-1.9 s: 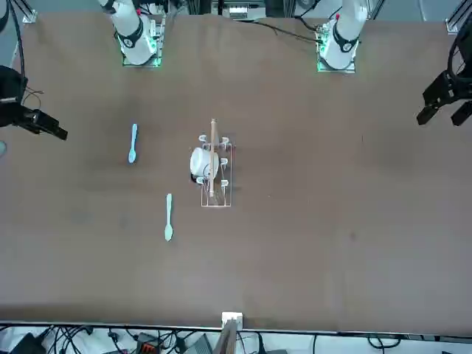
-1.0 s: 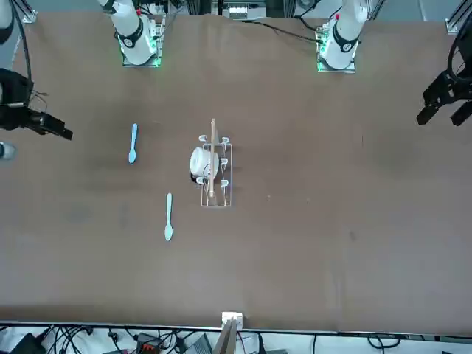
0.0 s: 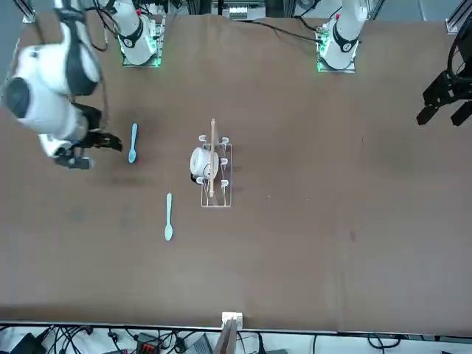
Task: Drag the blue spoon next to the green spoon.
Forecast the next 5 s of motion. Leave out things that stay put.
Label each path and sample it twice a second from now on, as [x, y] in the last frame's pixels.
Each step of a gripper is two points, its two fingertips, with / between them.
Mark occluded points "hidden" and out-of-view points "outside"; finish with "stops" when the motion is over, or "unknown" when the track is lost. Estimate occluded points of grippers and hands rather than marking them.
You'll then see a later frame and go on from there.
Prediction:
left gripper: [118, 150]/[122, 146] [125, 147]/[131, 144] [132, 144]/[140, 142] [133, 143]/[143, 141] [133, 142]/[143, 141] [133, 142]/[143, 141] [132, 141]/[142, 141] [132, 141]/[140, 141] [132, 140]/[138, 140] stops

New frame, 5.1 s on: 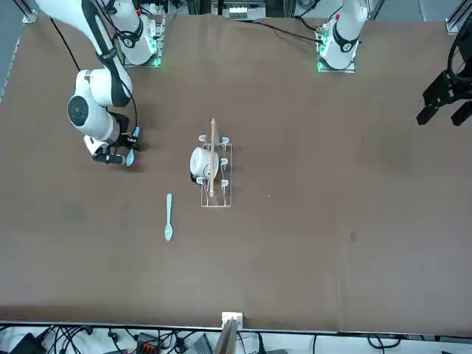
blue spoon: [133, 147] [128, 157] [126, 176] [133, 196] [141, 216] [145, 221] stops
left gripper: [132, 142]/[136, 142] [128, 152]/[133, 153] [126, 170]/[132, 171] [134, 191]/[139, 191] [141, 211]/[146, 211] [144, 217]/[150, 217] [145, 217]/[151, 217] [134, 216]/[141, 216] [113, 215]/[119, 215] [77, 187]/[81, 183] [36, 143]/[39, 137]

